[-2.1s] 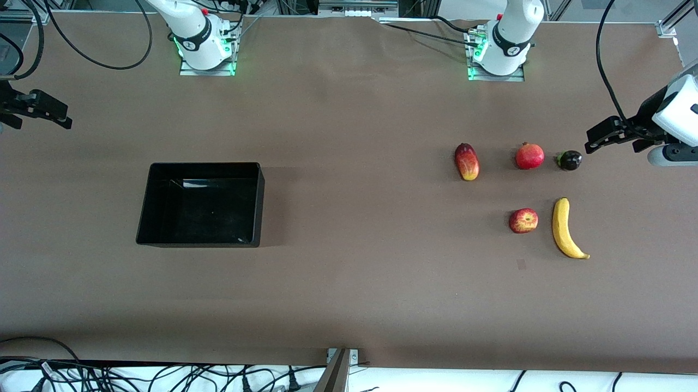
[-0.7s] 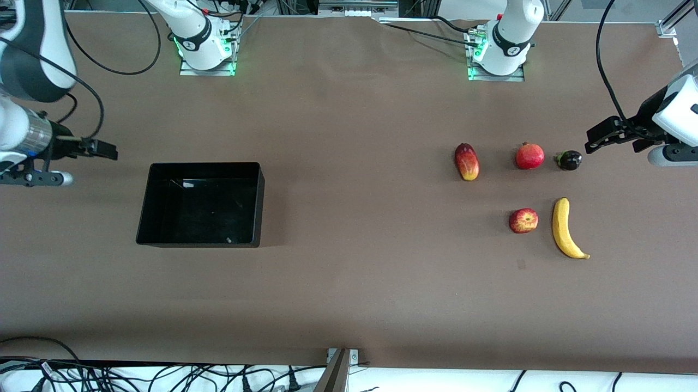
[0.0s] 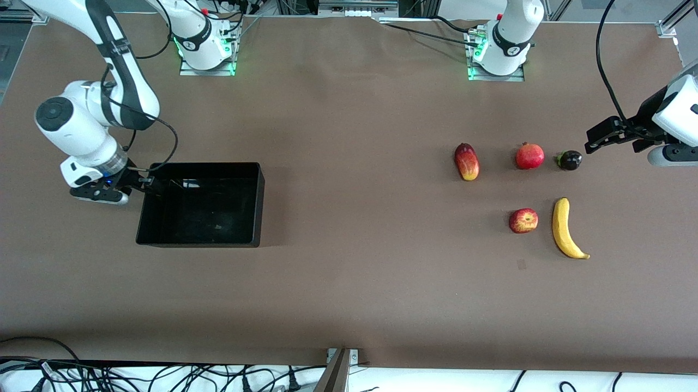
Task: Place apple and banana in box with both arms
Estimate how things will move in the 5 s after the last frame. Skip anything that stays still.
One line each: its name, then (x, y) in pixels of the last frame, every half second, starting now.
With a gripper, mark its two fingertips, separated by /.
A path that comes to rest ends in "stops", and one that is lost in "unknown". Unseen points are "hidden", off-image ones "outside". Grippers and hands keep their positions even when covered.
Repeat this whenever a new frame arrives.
black box: (201, 205) (201, 205) (204, 205) (223, 205) (319, 200) (381, 212) (406, 224) (408, 227) stops
robot's right gripper: (127, 193)/(157, 198) (145, 205)/(167, 205) (153, 208)/(154, 208) (159, 209)/(160, 209) (253, 200)/(254, 200) (327, 219)/(328, 219) (349, 228)/(350, 228) (352, 226)/(353, 226) (352, 226)/(353, 226) (351, 223)/(371, 224) (305, 219)/(339, 225)

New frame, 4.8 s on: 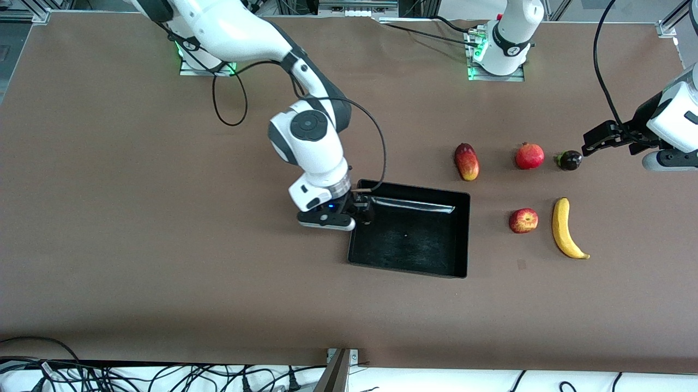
red-yellow apple: (523, 221) (523, 221) (523, 221) (523, 221) (523, 221) (523, 221) (523, 221) (522, 213) (491, 197) (448, 194) hidden
robot's left gripper: (584, 153)/(628, 151) (582, 159)/(625, 157) (558, 217)/(594, 214) (537, 239)/(569, 236) (522, 233)/(552, 230) (511, 231)/(539, 226) (512, 230)/(531, 226) (509, 226)/(529, 222) (481, 209)/(504, 204) (430, 211)/(451, 204) (410, 216)/(431, 209)
robot's right gripper: (331, 225)/(363, 229) (239, 210)/(276, 218) (128, 181)/(171, 185) (54, 151)/(97, 150) (56, 142)/(99, 141) (31, 125)/(77, 125) (38, 129)/(83, 129) stops

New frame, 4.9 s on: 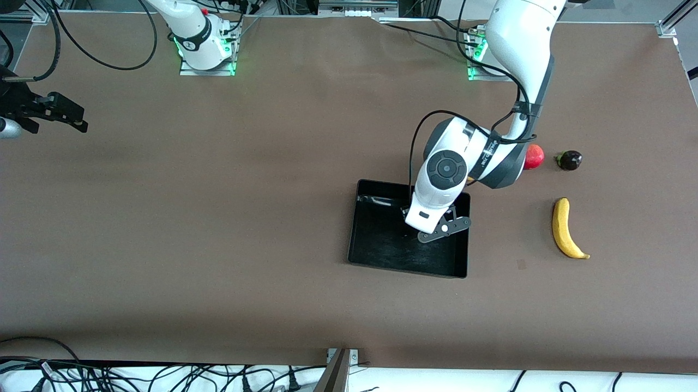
robot's left gripper: (413, 216)/(433, 209) (397, 213)/(416, 206) (386, 214)/(405, 207) (384, 217)/(402, 211) (383, 218)/(404, 210) (381, 218)/(407, 207) (399, 213)/(427, 200) (484, 233)/(516, 223) (541, 237)/(573, 231) (545, 239)/(576, 236) (548, 238)/(578, 236)

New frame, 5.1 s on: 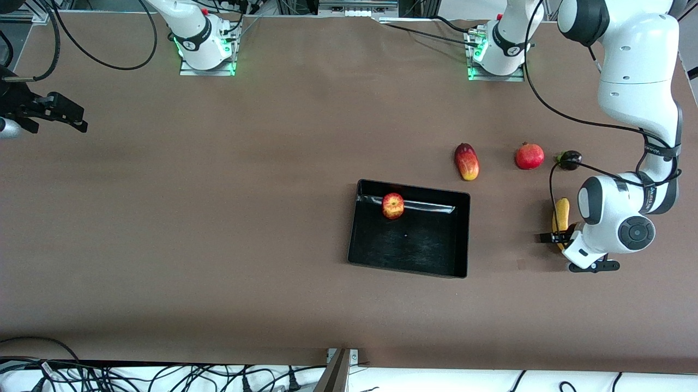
yellow banana: (565, 231) (565, 225) (551, 216) (483, 198) (447, 205) (436, 216) (429, 223) (429, 226) stops
robot's left gripper: (547, 238)/(576, 236) (557, 237)/(568, 236) (540, 223)/(552, 222) (465, 205)/(478, 202) (434, 218)/(446, 214) (423, 228)/(434, 223) (421, 236)/(432, 231) (420, 235)/(431, 231) (416, 239)/(427, 235) (411, 241)/(433, 233) (412, 226)/(440, 216)

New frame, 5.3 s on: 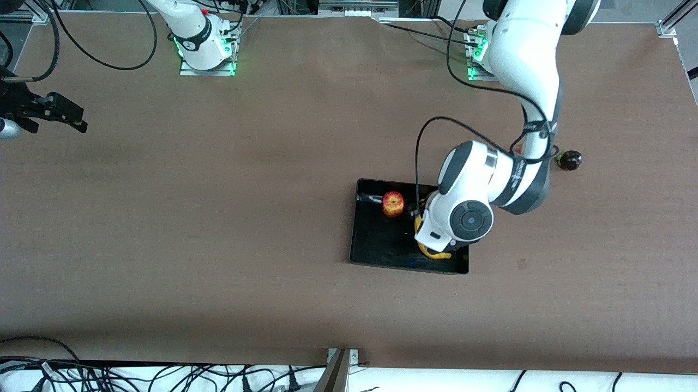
robot's left gripper: (413, 206)/(444, 197) (454, 201)/(489, 190) (568, 152)/(606, 142) (615, 121)/(659, 116) (617, 115)/(660, 112) (610, 112)/(654, 110) (605, 114)/(650, 112) (598, 118)/(643, 117) (603, 119)/(647, 117) stops

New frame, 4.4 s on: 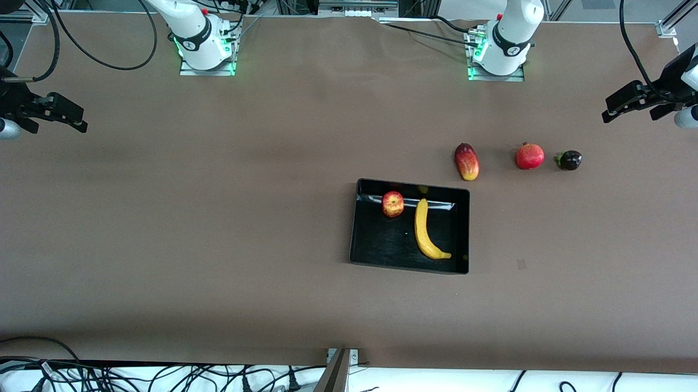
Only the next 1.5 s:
robot's left gripper: (604, 119)/(649, 117) (603, 122)/(648, 119) (604, 123)/(648, 120) (597, 136)/(640, 131)

